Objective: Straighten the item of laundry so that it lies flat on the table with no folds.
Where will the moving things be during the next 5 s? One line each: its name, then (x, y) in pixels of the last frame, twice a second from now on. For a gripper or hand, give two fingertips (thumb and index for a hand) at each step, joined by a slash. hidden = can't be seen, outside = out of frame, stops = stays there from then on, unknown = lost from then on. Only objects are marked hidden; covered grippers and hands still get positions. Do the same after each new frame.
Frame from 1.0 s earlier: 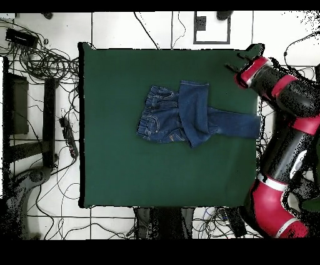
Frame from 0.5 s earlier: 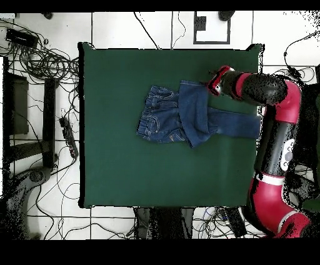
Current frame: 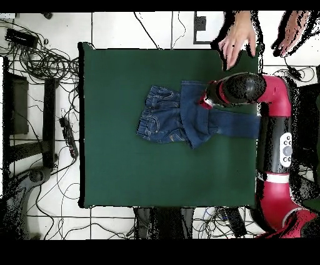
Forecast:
hand on the left: (254, 56)/(231, 67) (241, 87)/(223, 103) (249, 85)/(222, 101) (258, 90)/(230, 103) (259, 93)/(228, 104) (256, 95)/(224, 105) (259, 96)/(227, 105) (260, 95)/(227, 105) (256, 90)/(224, 102) (247, 80)/(217, 95) outside
hand on the right: (286, 43)/(281, 55) (305, 70)/(286, 81) (270, 69)/(274, 82) outside outside outside outside outside outside outside outside
gripper: (197, 101)/(202, 93) (209, 100)/(215, 93) (216, 85)/(224, 78) (227, 84)/(235, 78) (224, 84)/(234, 79) (225, 81)/(235, 74) (229, 79)/(239, 72) (229, 76)/(238, 69) (226, 74)/(236, 67) (205, 74)/(215, 69) (198, 79)/(207, 75)

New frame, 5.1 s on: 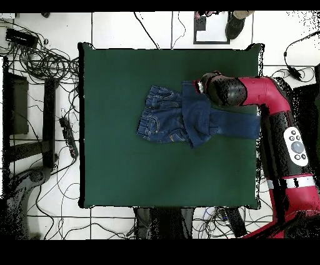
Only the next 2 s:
gripper: (199, 80)/(208, 76) (202, 85)/(211, 82) (206, 88)/(215, 84) (206, 88)/(215, 84) (208, 90)/(217, 87)

